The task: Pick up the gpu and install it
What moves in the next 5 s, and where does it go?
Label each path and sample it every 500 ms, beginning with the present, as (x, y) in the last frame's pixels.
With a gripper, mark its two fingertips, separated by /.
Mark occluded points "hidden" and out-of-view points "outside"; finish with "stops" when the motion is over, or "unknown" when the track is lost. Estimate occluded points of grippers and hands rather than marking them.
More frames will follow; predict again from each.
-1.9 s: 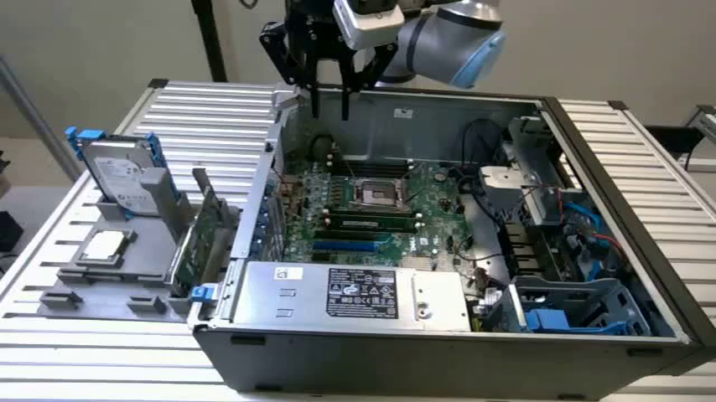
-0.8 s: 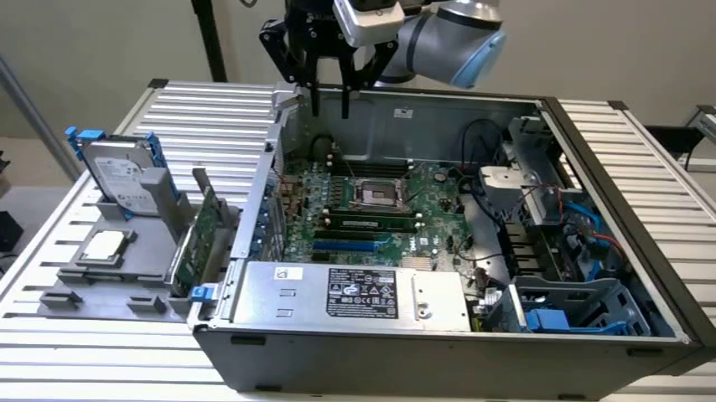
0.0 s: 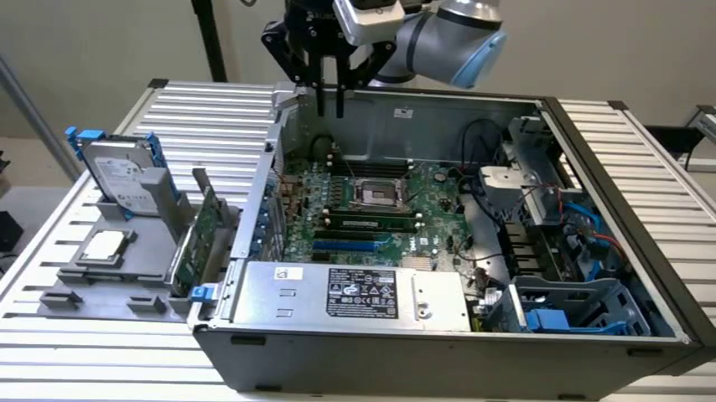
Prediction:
gripper: (342, 114)/(320, 113) (333, 113)/(329, 113) (324, 115)/(324, 115) (306, 118)/(305, 118) (285, 120)/(285, 120) (265, 124)/(265, 124) (246, 127)/(245, 127) (226, 130)/(225, 130) (206, 133)/(206, 133) (191, 136)/(191, 136) (183, 140)/(182, 140)

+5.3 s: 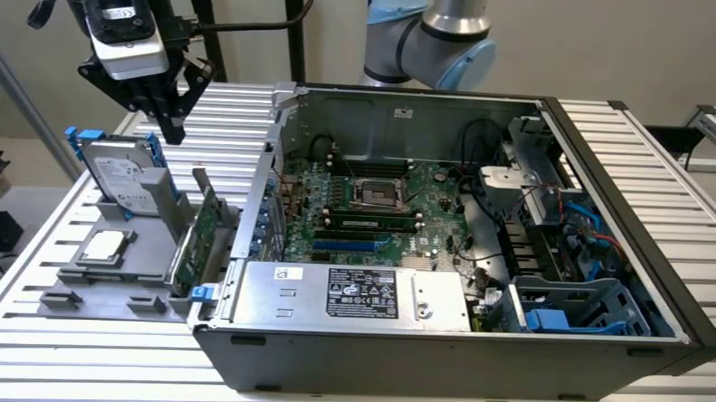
gripper: (178, 143)/(178, 143) (169, 148)/(168, 148) (162, 153)/(161, 153) (161, 153)/(161, 153) (161, 153)/(161, 153) (161, 153)/(161, 153) (161, 153)/(161, 153) (168, 154)/(154, 153) (175, 154)/(146, 153) (177, 160)/(149, 158) (179, 166)/(151, 164)

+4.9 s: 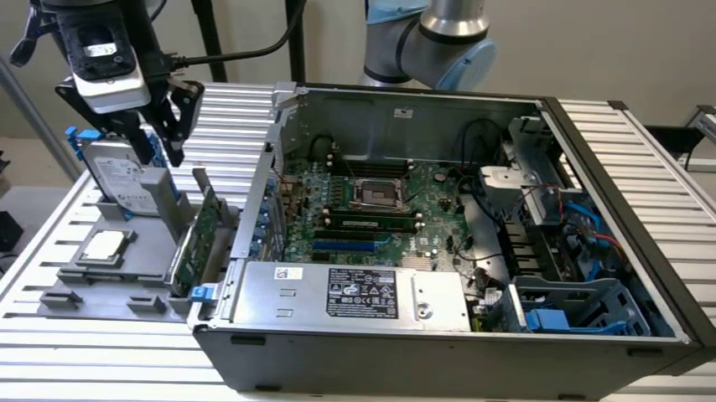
gripper: (179, 165)/(151, 163) (181, 171)/(154, 169) (184, 177)/(157, 175) (187, 184)/(160, 182) (188, 191)/(161, 190) (189, 199)/(163, 198) (191, 207)/(164, 206) (192, 215)/(166, 214) (194, 221)/(168, 220) (196, 227)/(170, 226) (198, 232)/(173, 231)

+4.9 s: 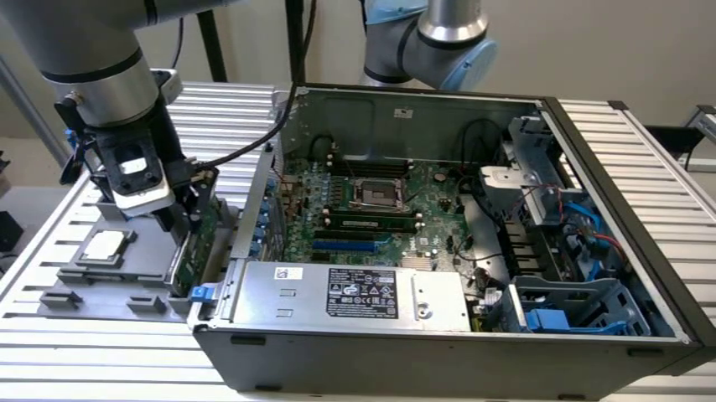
gripper: (198, 231)/(172, 230) (199, 235)/(174, 234) (200, 239)/(175, 238) (202, 241)/(178, 240) (205, 240)/(182, 239) (207, 242)/(183, 241) (207, 242)/(183, 241) (206, 242)/(183, 241) (205, 242)/(182, 241) (202, 242)/(185, 242) (200, 242)/(187, 242)

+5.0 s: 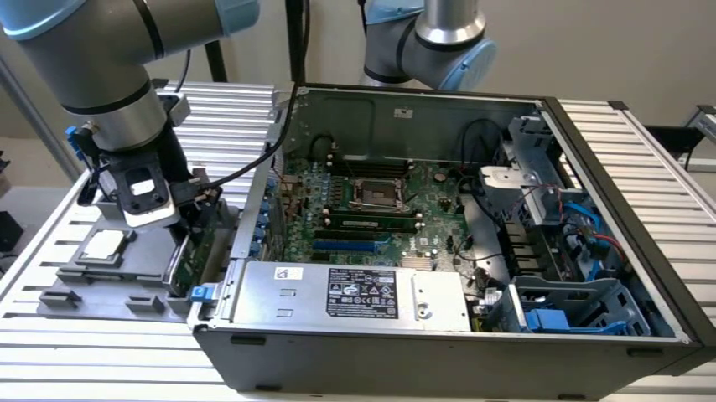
green graphics card: (194, 242) (194, 242) (194, 242) (195, 241) (194, 240) (191, 235) (187, 228) (182, 220) (178, 209) (176, 199) (177, 188)
gripper: (200, 242)/(187, 242) (200, 242)/(187, 242) (201, 242)/(188, 242) (202, 242)/(189, 242) (201, 240)/(188, 240) (198, 234)/(185, 234) (193, 223)/(180, 223) (189, 212)/(175, 212) (186, 199)/(171, 199) (184, 186)/(169, 186) (185, 171)/(169, 171)

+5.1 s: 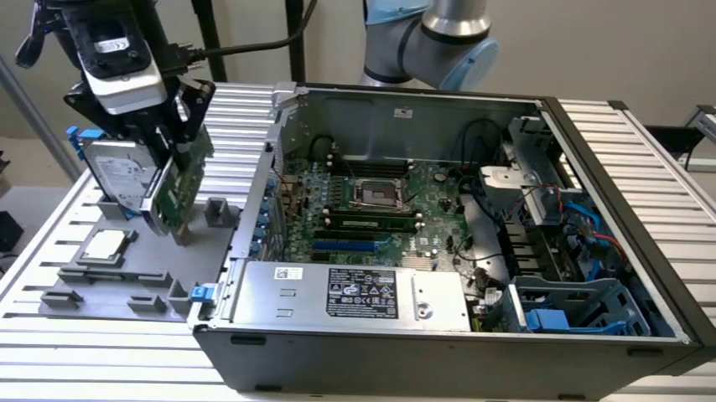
green graphics card: (177, 185) (182, 171) (191, 157) (209, 149) (230, 148) (250, 148) (271, 150) (292, 153) (315, 155) (338, 157) (361, 158)
gripper: (185, 168)/(170, 168) (189, 151)/(173, 152) (201, 134)/(184, 134) (220, 125)/(203, 125) (242, 124)/(224, 124) (264, 124)/(246, 124) (286, 125)/(268, 125) (307, 128)/(290, 127) (330, 131)/(312, 131) (352, 135)/(335, 135) (374, 138)/(357, 138)

